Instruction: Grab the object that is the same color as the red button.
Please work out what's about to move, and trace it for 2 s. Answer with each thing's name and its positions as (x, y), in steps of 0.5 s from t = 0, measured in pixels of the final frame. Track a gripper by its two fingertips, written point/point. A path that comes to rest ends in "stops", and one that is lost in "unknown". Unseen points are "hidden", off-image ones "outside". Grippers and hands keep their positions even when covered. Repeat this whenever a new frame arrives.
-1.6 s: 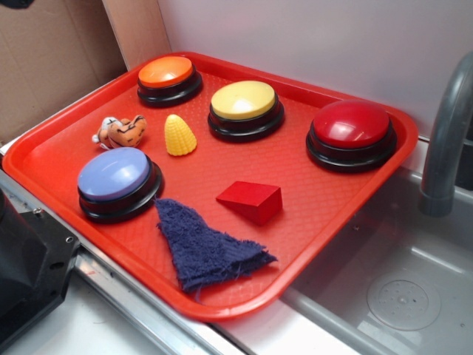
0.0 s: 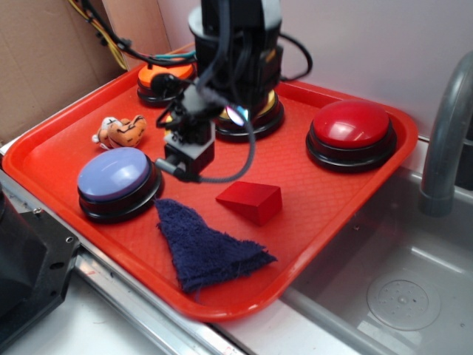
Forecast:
red wedge block: (253, 201) (253, 201) (253, 201) (233, 163) (165, 73)
robot's right gripper: (247, 127)/(206, 173) (261, 173)/(213, 208) (281, 199)/(245, 239) (276, 205)/(257, 232) (195, 90)/(190, 118)

